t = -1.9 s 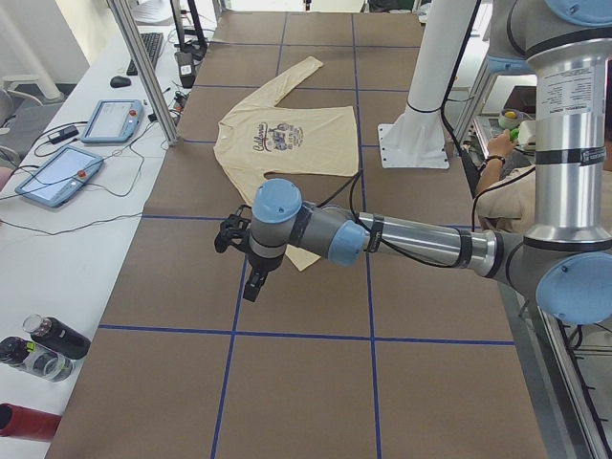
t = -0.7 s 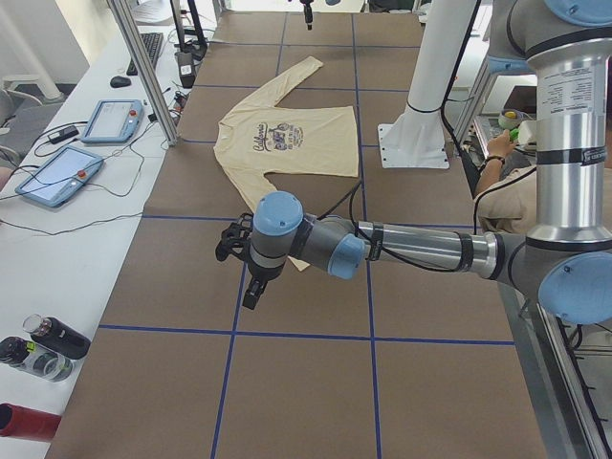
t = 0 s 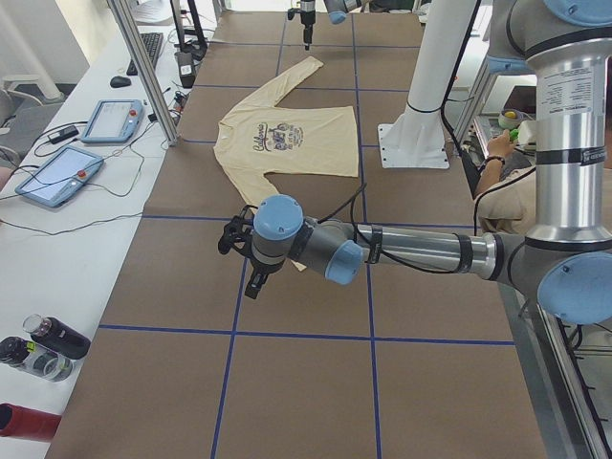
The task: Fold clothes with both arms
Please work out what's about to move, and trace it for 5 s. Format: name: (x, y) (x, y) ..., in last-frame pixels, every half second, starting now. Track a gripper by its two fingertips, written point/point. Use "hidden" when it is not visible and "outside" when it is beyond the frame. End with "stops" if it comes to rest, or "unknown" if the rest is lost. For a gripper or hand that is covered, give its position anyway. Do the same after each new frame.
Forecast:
robot's right gripper: (308, 50)/(310, 44) (310, 57)/(313, 50) (311, 59)/(314, 53) (312, 59)/(313, 56) (312, 58)/(312, 58) (307, 56)/(307, 56) (288, 59)/(288, 59) (265, 70)/(265, 70) (246, 78)/(246, 78) (237, 88)/(237, 88) (249, 110)/(249, 110)

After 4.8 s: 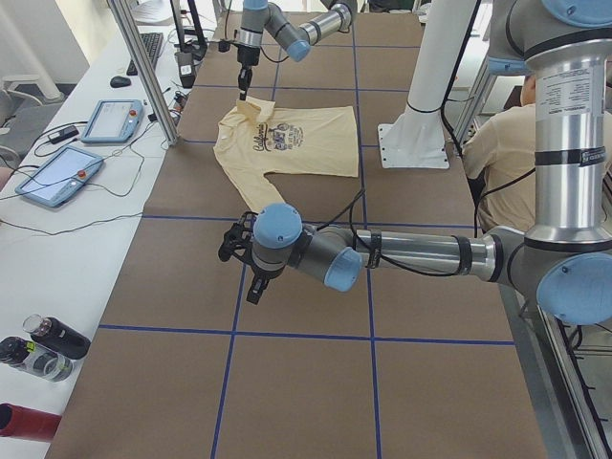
robot's left gripper: (256, 295)/(270, 264) (257, 298)/(271, 267) (257, 301)/(271, 271) (256, 303)/(271, 273) (256, 301)/(271, 271) (261, 281)/(273, 252) (281, 276)/(289, 250) (297, 273)/(301, 253) (299, 272)/(302, 256) stops
robot's right gripper: (244, 102)/(244, 102) (258, 125)/(258, 125) (259, 136)/(259, 136) (258, 142)/(258, 141) (256, 149)/(258, 142) (257, 138)/(262, 128) (269, 114)/(275, 107) (276, 101)/(283, 95) stops

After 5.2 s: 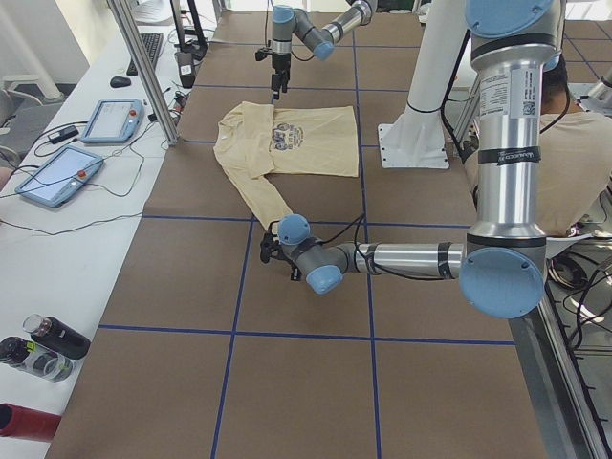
yellow long-sleeved shirt: (279, 157) (279, 157) (279, 157) (279, 157) (279, 157) (279, 157) (279, 156) (280, 152) (281, 148) (282, 144) (283, 141)
robot's left gripper: (298, 274)/(301, 259) (299, 273)/(301, 258) (299, 272)/(301, 258) (300, 272)/(302, 258) (300, 272)/(302, 259) (301, 269)/(302, 262) (301, 256)/(301, 256) (285, 206)/(285, 206) (265, 149)/(265, 149) (260, 111)/(260, 111) (262, 87)/(262, 87)
robot's right gripper: (277, 100)/(284, 93) (278, 100)/(285, 93) (278, 100)/(285, 93) (278, 100)/(285, 93) (278, 100)/(285, 93) (278, 100)/(285, 93) (277, 99)/(284, 93) (275, 93)/(283, 86) (273, 85)/(282, 79) (270, 77)/(279, 71) (268, 75)/(278, 69)

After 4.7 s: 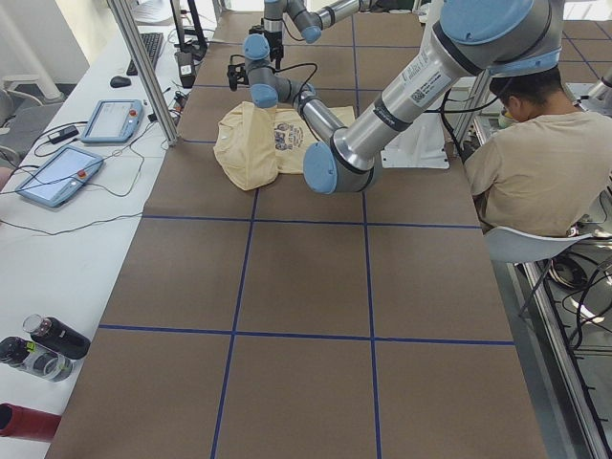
robot's left gripper: (260, 99)/(260, 99) (264, 85)/(264, 85) (269, 88)/(269, 88) (270, 85)/(270, 85) (269, 84)/(269, 79) (271, 92)/(271, 74) (284, 112)/(285, 92) (282, 126)/(284, 108) (286, 142)/(288, 124) stops
robot's right gripper: (269, 76)/(278, 70) (268, 75)/(278, 69) (269, 75)/(278, 69) (269, 68)/(277, 62) (269, 66)/(277, 60) (271, 71)/(280, 65) (284, 87)/(296, 83) (317, 98)/(329, 93) (333, 104)/(344, 100) (342, 105)/(353, 100) (349, 109)/(358, 104)

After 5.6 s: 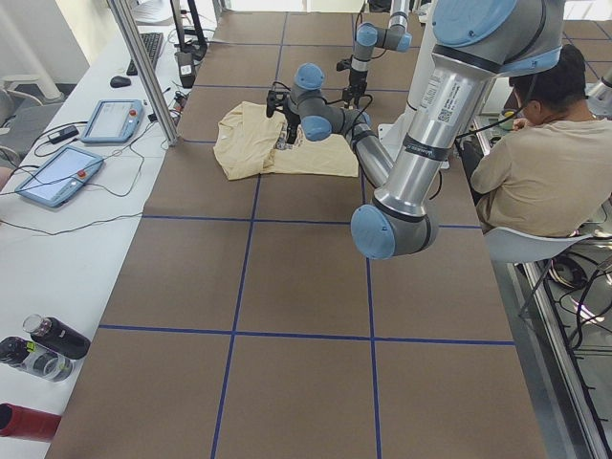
robot's left gripper: (287, 142)/(289, 124) (287, 142)/(289, 123) (287, 142)/(289, 124) (287, 142)/(289, 124) (287, 142)/(289, 124) (290, 144)/(290, 126) (307, 154)/(304, 137) (333, 163)/(328, 144) (345, 169)/(340, 151) (350, 175)/(344, 157) (351, 178)/(346, 164)

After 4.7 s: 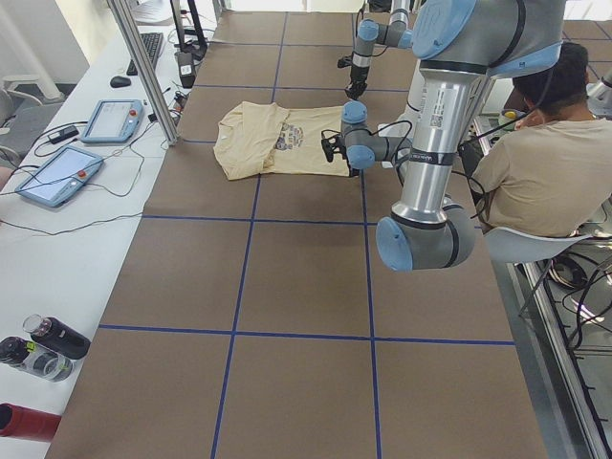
robot's left gripper: (351, 176)/(345, 159) (352, 178)/(348, 167) (354, 178)/(350, 169) (356, 178)/(353, 169) (357, 179)/(354, 171) (358, 178)/(355, 172) (358, 178)/(356, 173) (360, 172)/(360, 172) (368, 159)/(368, 159) (373, 146)/(373, 145) (349, 142)/(349, 141)
robot's right gripper: (352, 106)/(353, 106) (352, 106)/(353, 106) (352, 106)/(353, 106) (352, 106)/(353, 106) (352, 106)/(353, 106) (352, 106)/(353, 106) (352, 106)/(353, 106) (353, 105)/(353, 105) (356, 98)/(356, 98) (361, 87)/(362, 87) (340, 84)/(340, 84)

